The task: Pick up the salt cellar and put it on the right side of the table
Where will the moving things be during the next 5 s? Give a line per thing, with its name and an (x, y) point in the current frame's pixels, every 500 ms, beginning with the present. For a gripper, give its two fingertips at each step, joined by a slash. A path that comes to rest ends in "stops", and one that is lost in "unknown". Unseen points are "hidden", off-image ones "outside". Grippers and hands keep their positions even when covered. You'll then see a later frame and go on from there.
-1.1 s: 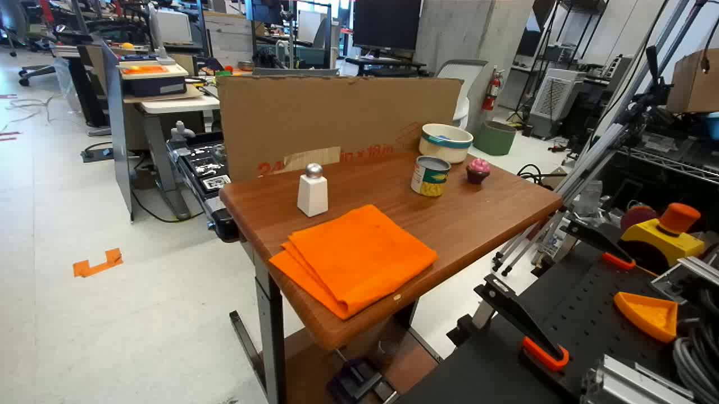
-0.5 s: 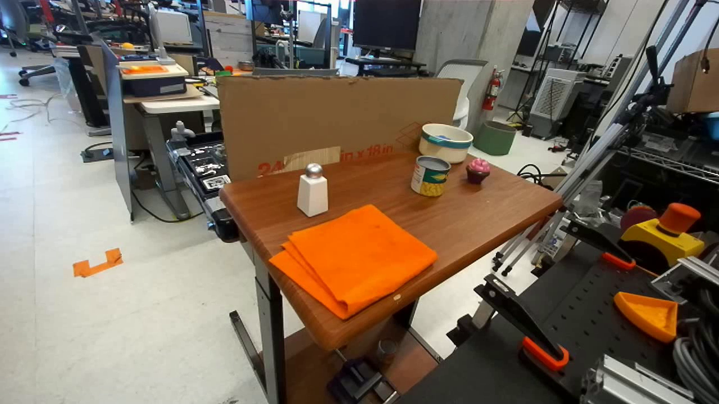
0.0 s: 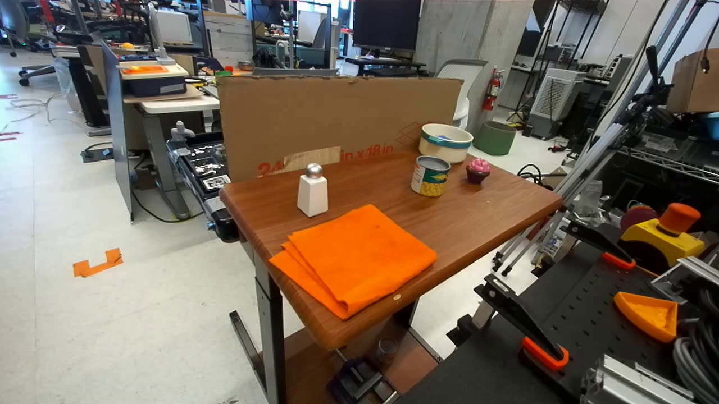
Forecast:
white salt shaker with silver cap: (312, 192) (312, 192) (312, 192) (312, 192) (312, 192) (313, 192) (316, 192) (319, 192) (295, 152) (338, 62) (447, 0)
gripper: outside outside outside (394, 57)/(329, 52) (381, 116)/(322, 124) (361, 140)/(304, 151) (358, 158)/(306, 175) (336, 183)/(310, 194) (305, 166)/(284, 174) (355, 60)/(328, 64) outside

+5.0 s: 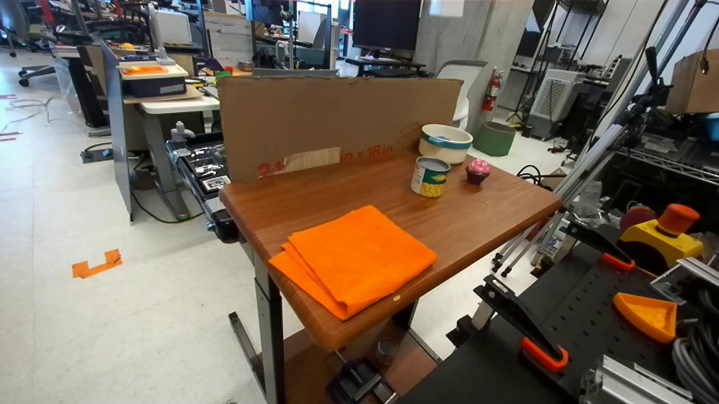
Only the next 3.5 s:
white salt shaker with silver cap: (447, 0) (484, 12) (487, 58) (487, 108) (490, 153) (507, 173) (510, 183) (510, 187)
gripper: outside (501, 12)/(482, 11) (478, 65)/(460, 65) (481, 112)/(465, 114) (501, 152)/(485, 157) (518, 173)/(502, 178) (521, 172)/(500, 179) (533, 171)/(500, 183)

